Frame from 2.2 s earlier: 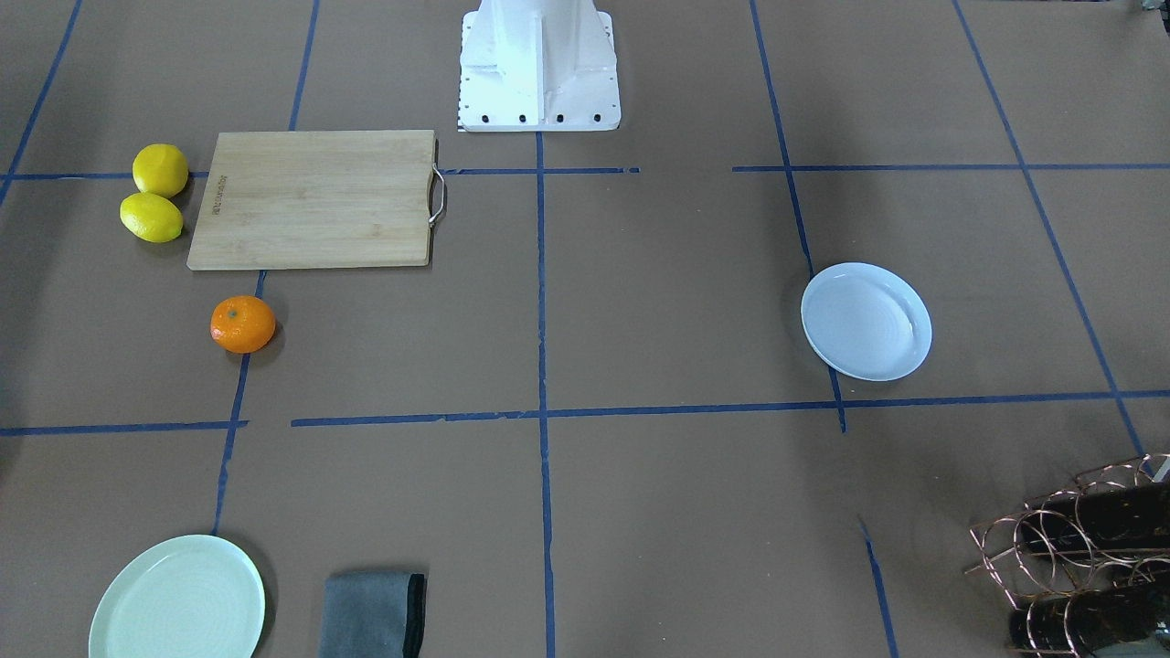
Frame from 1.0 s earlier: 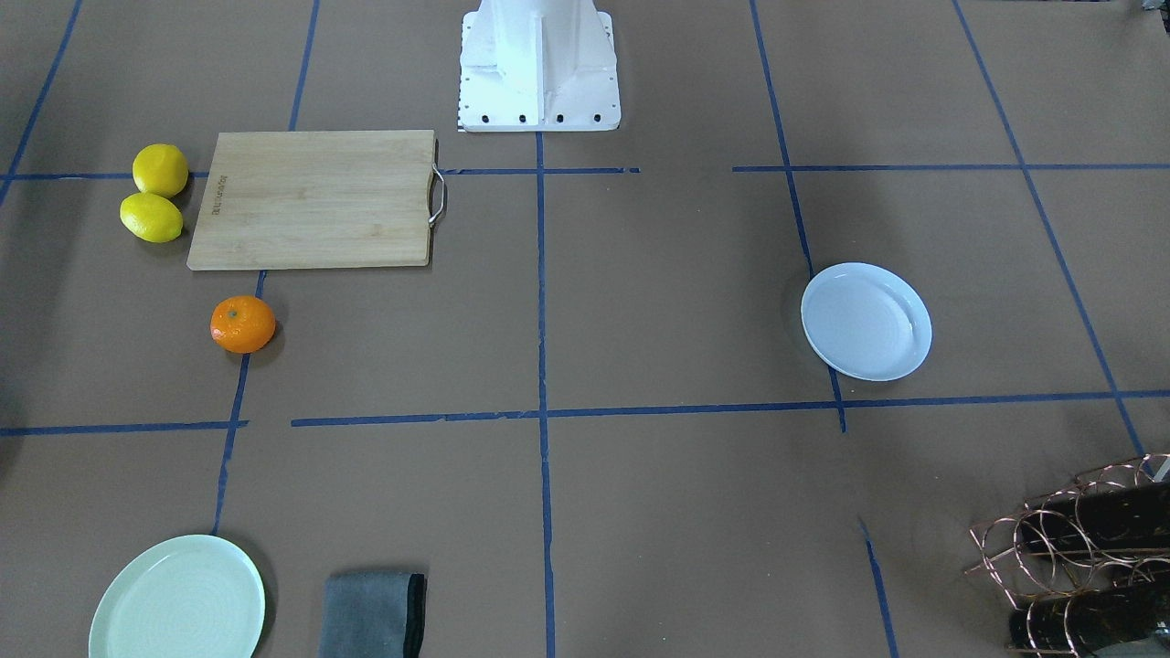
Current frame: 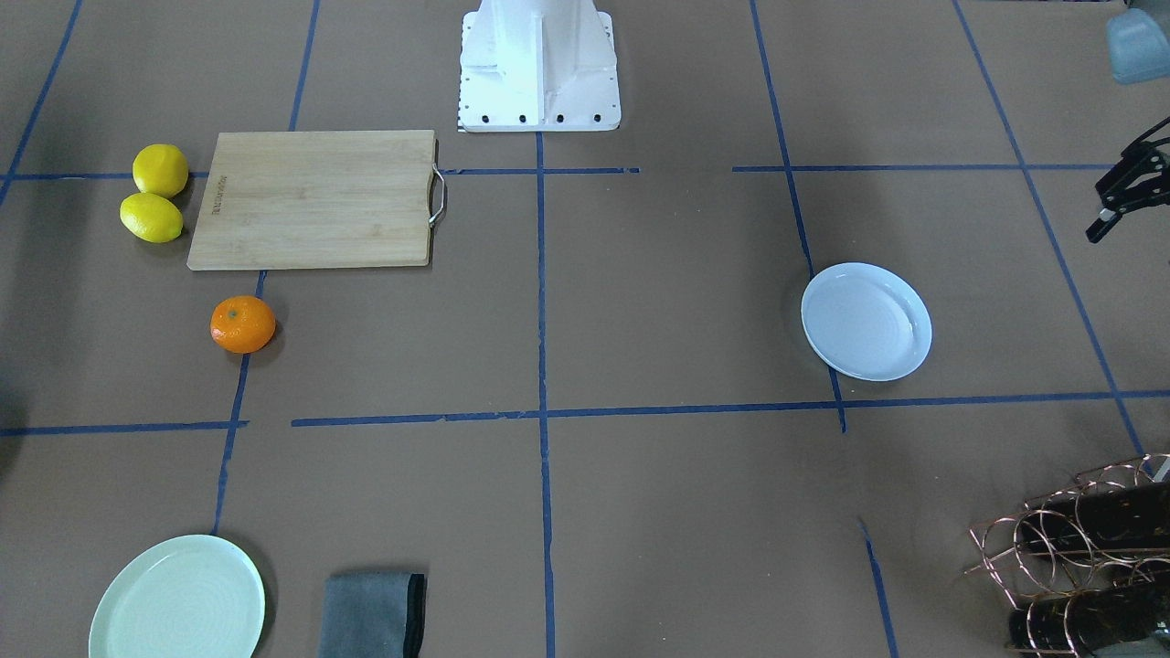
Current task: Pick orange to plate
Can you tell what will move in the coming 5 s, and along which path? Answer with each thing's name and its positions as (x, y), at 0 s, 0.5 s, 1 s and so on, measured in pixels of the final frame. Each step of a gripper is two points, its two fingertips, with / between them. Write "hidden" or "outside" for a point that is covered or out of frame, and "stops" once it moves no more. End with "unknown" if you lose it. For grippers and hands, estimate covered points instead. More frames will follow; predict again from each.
pale blue plate: (867, 322) (867, 322) (867, 322) (867, 322) (844, 314) (821, 307) (798, 300) (672, 313) (586, 329) (545, 339) (543, 342)
robot's left gripper: outside/(1096, 238) (1053, 304)/(987, 289) (979, 322)/(941, 319) (963, 329)/(926, 327) (948, 331)/(919, 329) (917, 327)/(915, 327) (866, 307)/(865, 307) (747, 325)/(746, 325) (632, 337)/(630, 337) (610, 343)/(609, 342) (619, 342)/(599, 338)

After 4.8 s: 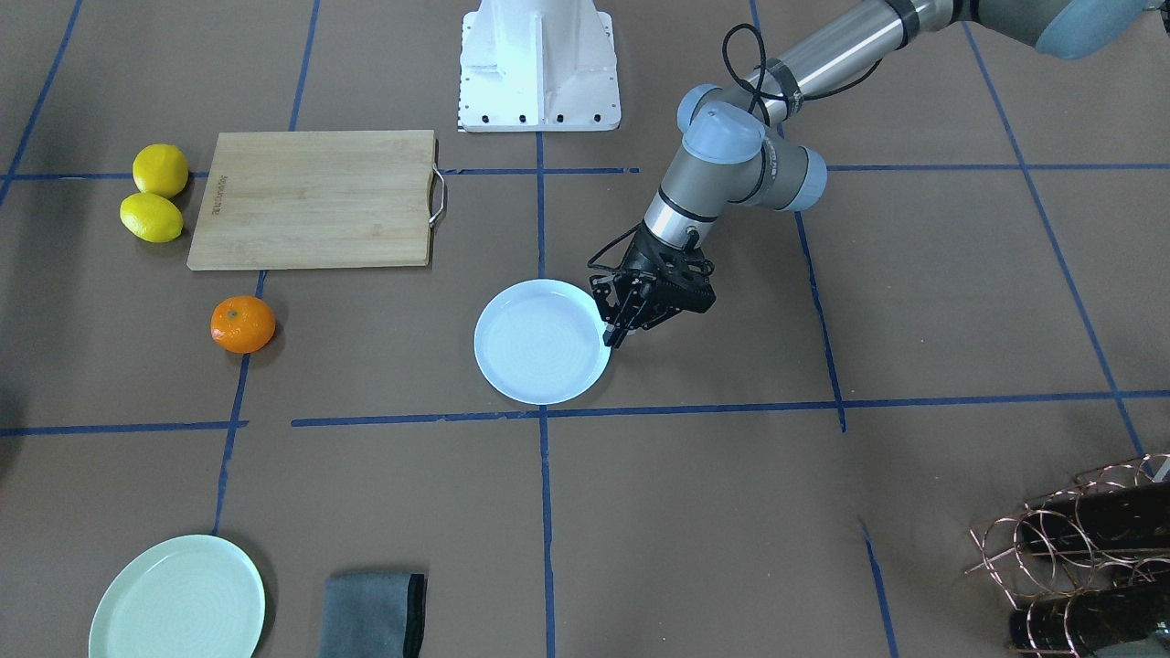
orange: (243, 324) (243, 324) (243, 324) (243, 324) (243, 324) (243, 324) (243, 324) (243, 324) (242, 324) (253, 324) (300, 328)
robot's left gripper: (611, 343)/(608, 342) (638, 336)/(591, 324) (776, 299)/(708, 275) (1031, 267)/(954, 247) outside outside stops
robot's right gripper: outside outside outside outside (97, 318)/(10, 349) (209, 313)/(123, 334) (251, 306)/(177, 324) (269, 304)/(198, 316) (269, 312)/(200, 323) (273, 315)/(205, 325) (299, 320)/(242, 331)

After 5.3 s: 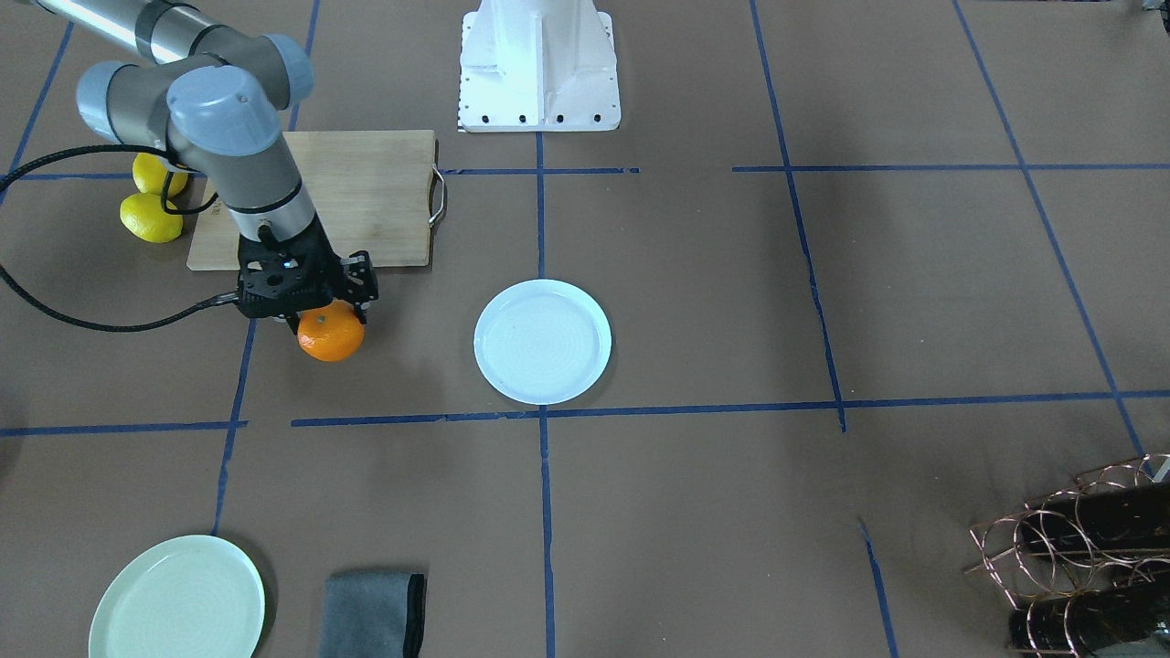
orange: (331, 331) (400, 333) (469, 336) (539, 338) stops
robot's right gripper: (364, 321)/(306, 331) (491, 327)/(434, 328) (563, 339)/(510, 335) (566, 337)/(512, 332) (571, 342)/(505, 338) (433, 378)/(355, 384) (111, 373)/(16, 407) outside outside outside outside

